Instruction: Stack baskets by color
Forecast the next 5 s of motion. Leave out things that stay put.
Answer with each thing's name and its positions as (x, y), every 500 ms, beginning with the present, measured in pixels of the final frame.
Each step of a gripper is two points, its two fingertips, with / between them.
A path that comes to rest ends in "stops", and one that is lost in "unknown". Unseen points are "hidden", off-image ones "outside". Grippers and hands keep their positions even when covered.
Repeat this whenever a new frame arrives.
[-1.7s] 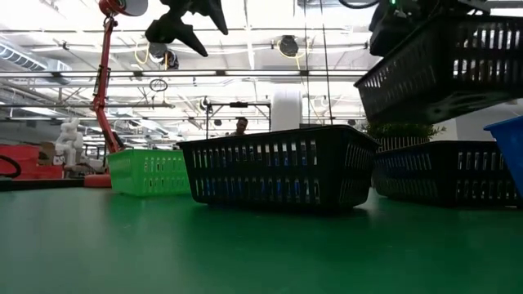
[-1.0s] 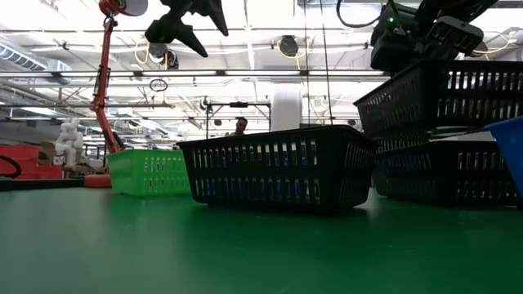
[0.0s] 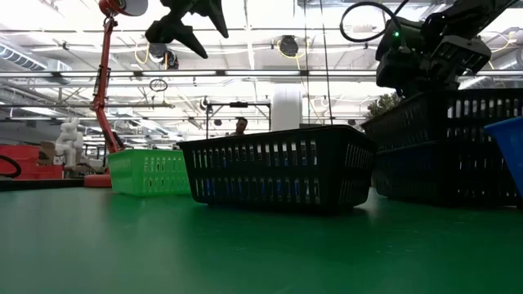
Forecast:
black plastic basket: (449, 129) (449, 153) (449, 167) stops
robot's left gripper: (208, 58)/(227, 38) (208, 58)/(227, 38) (208, 58)/(227, 39) (208, 58)/(227, 39) (208, 63)/(227, 45) (194, 75)/(213, 61) (183, 104)/(202, 92) (192, 108)/(211, 97) (199, 117)/(220, 107) (220, 146)/(240, 140) (234, 162)/(254, 158)
robot's right gripper: (402, 141)/(402, 142) (397, 142)/(394, 146) (401, 141)/(395, 149) (405, 141)/(398, 153) (403, 150)/(397, 161) (408, 151)/(404, 162) (377, 112)/(379, 124) (378, 93)/(380, 106) (376, 96)/(377, 107) (374, 100)/(376, 110) (374, 100)/(376, 110)

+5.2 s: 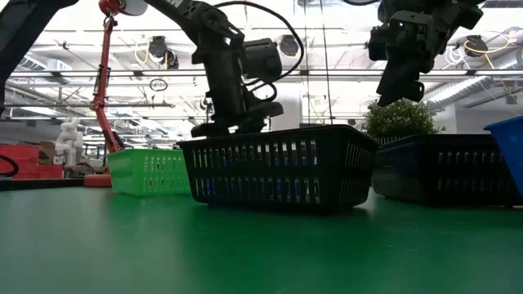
blue plastic basket: hidden hidden (261, 128) (256, 95) (257, 84) (259, 81) (261, 81) (269, 81) (277, 81) (339, 41) (400, 2)
robot's left gripper: (238, 169)/(252, 167) (245, 159)/(245, 158) (246, 119)/(247, 118) (239, 85)/(239, 85) (240, 81)/(241, 81) (240, 81)/(240, 81) (241, 81)/(242, 81) (242, 81)/(243, 80) (253, 69)/(266, 58) (224, 50)/(241, 34) (204, 61)/(219, 49)
robot's right gripper: (374, 100)/(376, 110) (352, 85)/(357, 97) (317, 50)/(323, 58) (276, 60)/(283, 68) (269, 63)/(275, 71) (270, 60)/(275, 68) (280, 63)/(284, 69) (281, 82)/(281, 83) (293, 87)/(293, 87) (315, 66)/(315, 66) outside

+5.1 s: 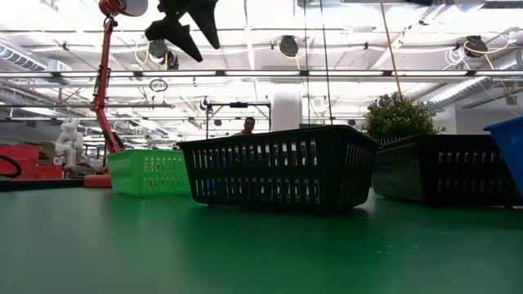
blue plastic basket: hidden hidden hidden hidden hidden (517, 47) (514, 60) (510, 73) (510, 87) (515, 104) (515, 125)
robot's left gripper: (203, 61)/(218, 48) (198, 56)/(215, 41) (191, 44)/(211, 25) (189, 43)/(209, 23) (191, 45)/(211, 27) (192, 47)/(211, 29) (192, 47)/(212, 30) (191, 49)/(210, 33) stops

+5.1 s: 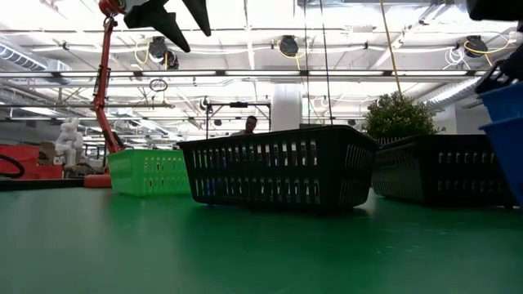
blue plastic basket: (515, 129) (515, 147) (515, 154) stops
robot's left gripper: (191, 52)/(210, 37) (178, 79)/(199, 67) (179, 79)/(198, 62) (138, 86)/(157, 74) (151, 113)/(177, 104) (162, 121)/(178, 114) (162, 122)/(178, 114) (143, 139)/(160, 132) (144, 150)/(160, 144) (141, 163)/(147, 161) (147, 155)/(147, 155)
robot's right gripper: outside outside outside/(462, 43) (429, 13)/(419, 48) (433, 10)/(428, 46) (436, 7)/(437, 42) (422, 20)/(425, 52) (422, 22)/(424, 54) (426, 26)/(427, 57) (423, 22)/(423, 54) (373, 12)/(375, 41)

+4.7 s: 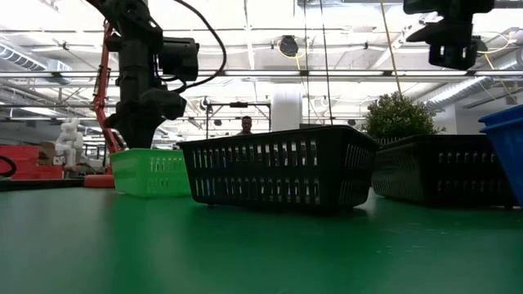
green plastic basket: (159, 172) (187, 147) (245, 81) (263, 58) (266, 69) (264, 73) (258, 81) (301, 46) (351, 2) hidden (505, 0)
robot's left gripper: (144, 162)/(146, 161) (168, 126)/(169, 125) (214, 63)/(214, 62) (229, 46)/(229, 46) (237, 48)/(237, 47) (240, 47)/(240, 46) (254, 36)/(255, 33) (239, 56)/(250, 41) (236, 59)/(246, 46) (236, 46)/(249, 27) (243, 31)/(257, 10)
robot's right gripper: (400, 19)/(401, 49) outside/(343, 24) (277, 5)/(279, 19) (254, 31)/(255, 43) (256, 38)/(256, 48) (260, 49)/(259, 54) (266, 61)/(266, 61) (286, 47)/(286, 47) outside outside outside

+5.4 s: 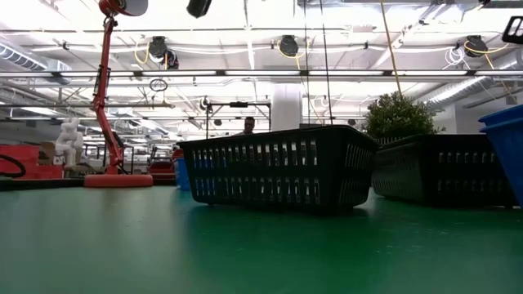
robot's left gripper: outside outside outside outside outside outside outside outside outside (293, 1)/outside outside

